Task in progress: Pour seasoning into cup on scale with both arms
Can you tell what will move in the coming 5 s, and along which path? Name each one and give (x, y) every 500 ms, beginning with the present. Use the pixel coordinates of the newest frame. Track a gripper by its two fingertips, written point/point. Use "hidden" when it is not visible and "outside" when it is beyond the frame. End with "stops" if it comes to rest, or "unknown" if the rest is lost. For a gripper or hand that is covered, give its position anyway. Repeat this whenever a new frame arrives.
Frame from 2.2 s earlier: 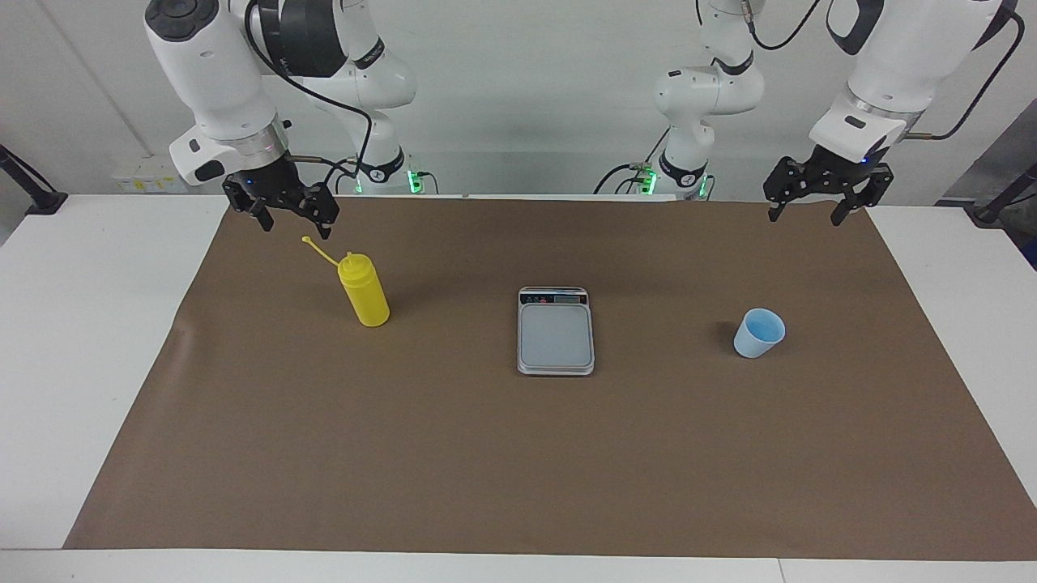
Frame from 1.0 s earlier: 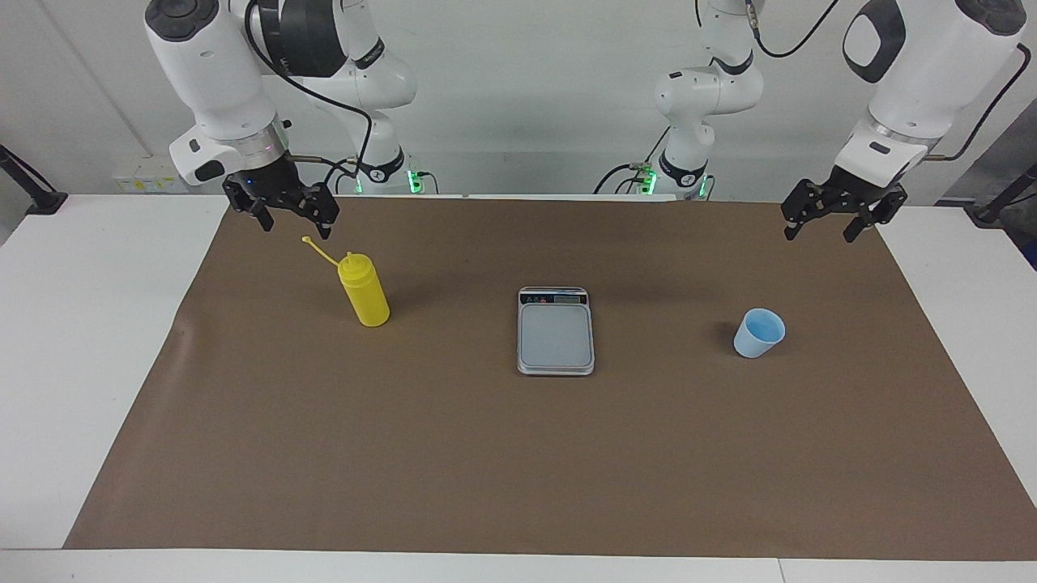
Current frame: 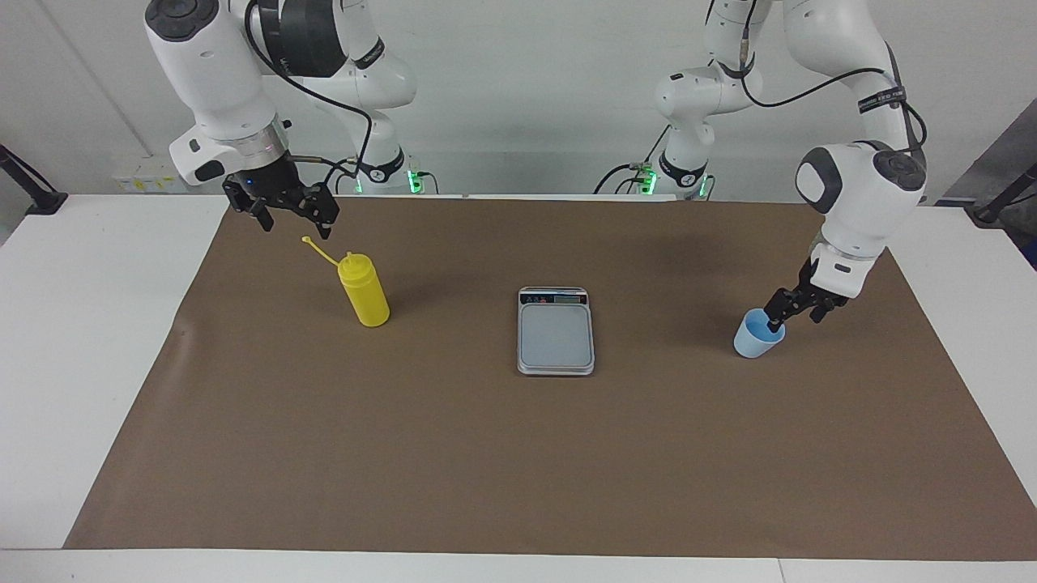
light blue cup: (758, 332) (758, 332) (760, 333) (756, 334) (696, 326) (635, 318) (588, 317) (563, 325) stops
robot's left gripper: (777, 328)/(817, 318) (766, 328)/(803, 317) (762, 338)/(787, 331) (782, 336)/(784, 335) (762, 336)/(763, 335) (652, 319)/(653, 319) (596, 318)/(598, 318) (578, 327)/(580, 327) (580, 333)/(582, 333) (572, 332)/(587, 332) (584, 329)/(631, 325)

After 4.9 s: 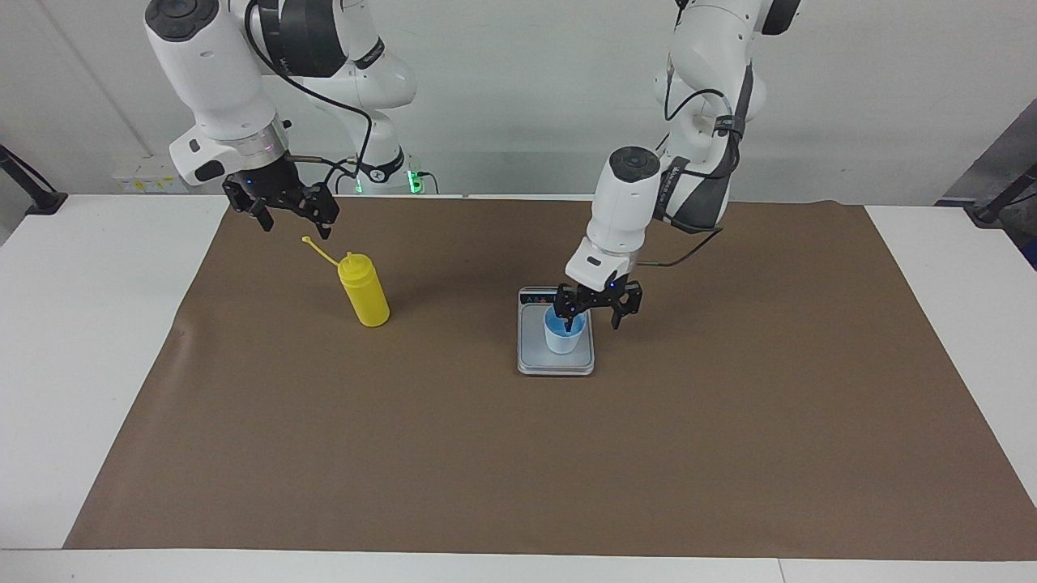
yellow squeeze bottle: (363, 288) (363, 288) (363, 288) (363, 288) (363, 288) (363, 288) (363, 288) (363, 288) (372, 295) (400, 312) (424, 325)
robot's left gripper: (570, 330)/(609, 328) (643, 316)/(693, 314) (717, 280)/(772, 281) (773, 240)/(830, 243) (777, 228)/(834, 232) (780, 228)/(837, 232) (800, 223)/(857, 225) stops
robot's right gripper: (271, 227)/(324, 235) (271, 227)/(324, 235) (271, 227)/(324, 235) (247, 229)/(298, 239) (269, 230)/(299, 254) (296, 265)/(311, 298) (335, 272)/(342, 306) (355, 275)/(357, 310) (373, 288)/(372, 314) (399, 308)/(400, 328) (418, 321)/(419, 342)

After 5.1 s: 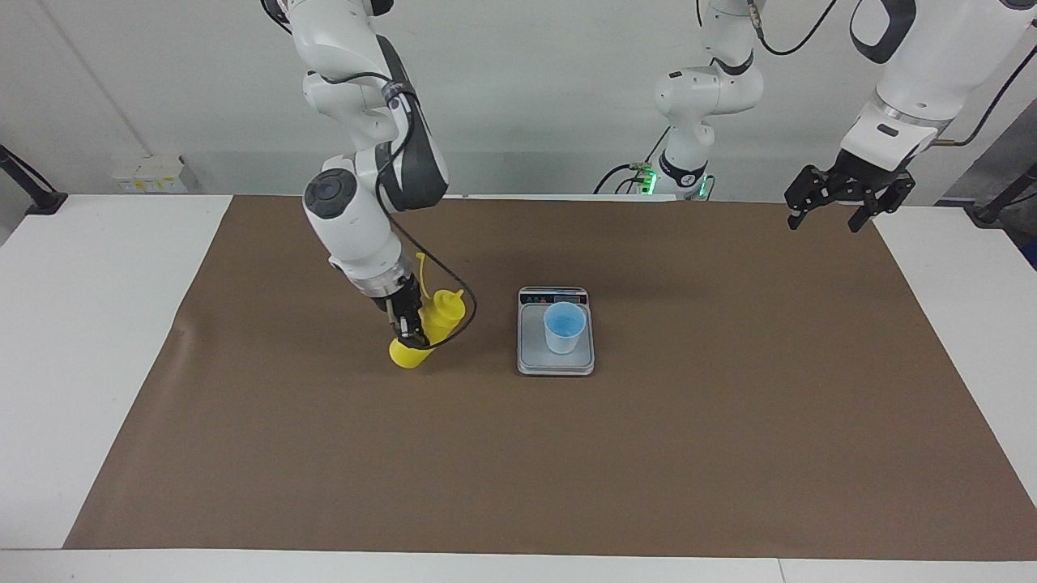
yellow squeeze bottle: (428, 327) (460, 343) (489, 359) (507, 366) (513, 357) (517, 353) (520, 361) (527, 365) (527, 364) (516, 353) (496, 337)
robot's right gripper: (422, 323)/(424, 345) (449, 338)/(457, 358) (486, 354)/(496, 373) (494, 361)/(511, 377) (501, 350)/(524, 362) (503, 345)/(529, 355) (505, 358)/(533, 363) (514, 362)/(540, 366) (515, 362)/(541, 366) (510, 344)/(525, 352) (492, 331)/(490, 346)

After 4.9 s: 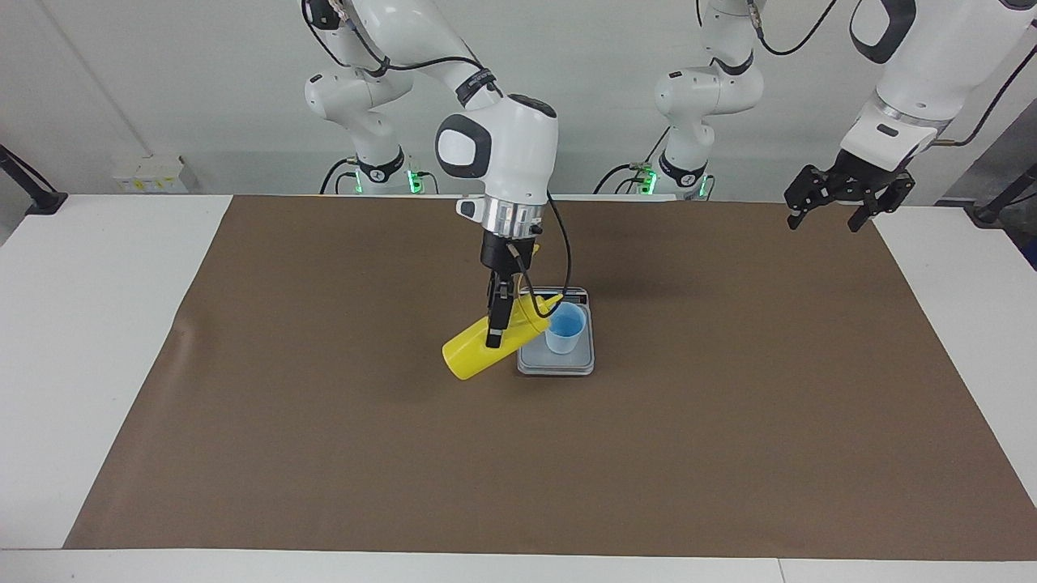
yellow squeeze bottle: (497, 337) (485, 337) (452, 324) (417, 311) (385, 298) (378, 289) stops
robot's right gripper: (491, 332)/(491, 346) (484, 332)/(476, 352) (450, 321)/(444, 344) (418, 305)/(415, 328) (386, 290)/(383, 311) (367, 275)/(360, 312) (317, 267)/(317, 301) (307, 251)/(331, 275) (308, 250)/(351, 261) (286, 238)/(340, 244) (264, 222)/(320, 226)

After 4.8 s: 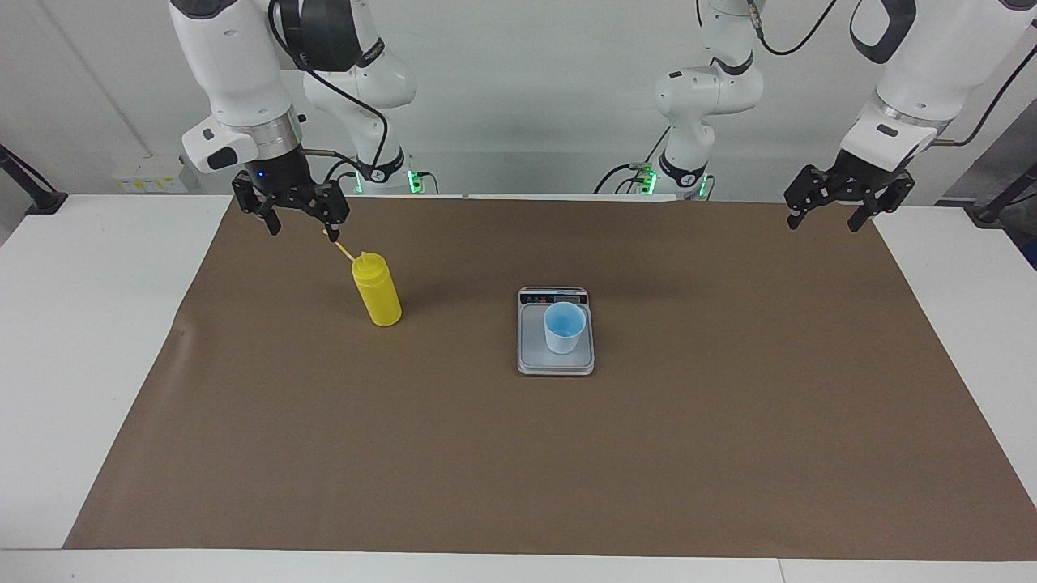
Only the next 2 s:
robot's right gripper: (276, 230)/(331, 236) (256, 221)/(314, 223) stops

